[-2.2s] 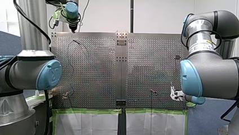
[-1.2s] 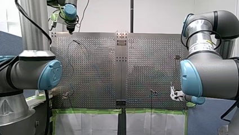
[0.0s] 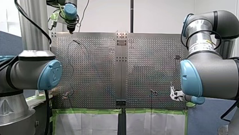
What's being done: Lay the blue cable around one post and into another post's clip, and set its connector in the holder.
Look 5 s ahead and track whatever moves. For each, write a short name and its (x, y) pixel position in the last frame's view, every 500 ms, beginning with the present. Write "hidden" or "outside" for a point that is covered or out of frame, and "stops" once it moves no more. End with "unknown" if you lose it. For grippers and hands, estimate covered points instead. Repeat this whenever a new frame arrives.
robot's left gripper: (72, 29) (72, 29) (78, 26) (85, 37) (91, 49) (101, 56) (115, 58) (125, 64) (133, 72) (148, 76) (164, 81)

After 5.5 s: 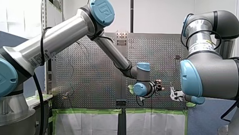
blue cable: (175, 93) (173, 94) (172, 95) (170, 95) (170, 95) (170, 94) stops
robot's left gripper: (161, 86) (158, 96) (151, 108) (154, 106) (152, 102) (151, 98) (148, 96) stops
robot's right gripper: (175, 94) (176, 94) (176, 93) (176, 93) (176, 93) (176, 93) (176, 93) (178, 93) stops

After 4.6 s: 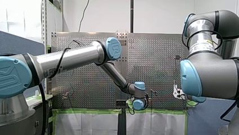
robot's left gripper: (147, 96) (148, 95) (147, 95) (145, 95) (145, 95) (142, 93) (142, 93) (141, 93) (140, 96) (139, 93) (139, 93)
robot's right gripper: (180, 92) (179, 92) (180, 95) (180, 94) (179, 97) (180, 96) (179, 94) (179, 96) (180, 93) (181, 92) (182, 91)

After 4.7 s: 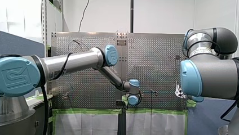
robot's left gripper: (139, 93) (140, 92) (142, 95) (140, 98) (142, 99) (142, 95) (142, 95) (145, 93) stops

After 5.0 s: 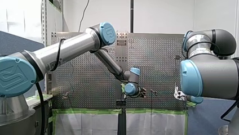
blue cable: (163, 93) (163, 93) (163, 93) (160, 93) (157, 93) (152, 93) (147, 93) (143, 94) (138, 94) (134, 94) (129, 95)
robot's left gripper: (144, 94) (144, 94) (144, 94) (144, 91) (139, 81) (132, 73) (128, 67) (120, 65) (108, 64) (94, 63) (88, 60)

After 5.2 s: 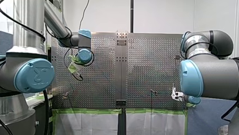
blue cable: (128, 95) (125, 95) (122, 95) (121, 94) stops
robot's left gripper: (85, 59) (80, 54) (76, 46) (66, 46) (62, 46) (63, 44) (70, 46) (68, 47) (67, 47) (67, 49) (67, 51)

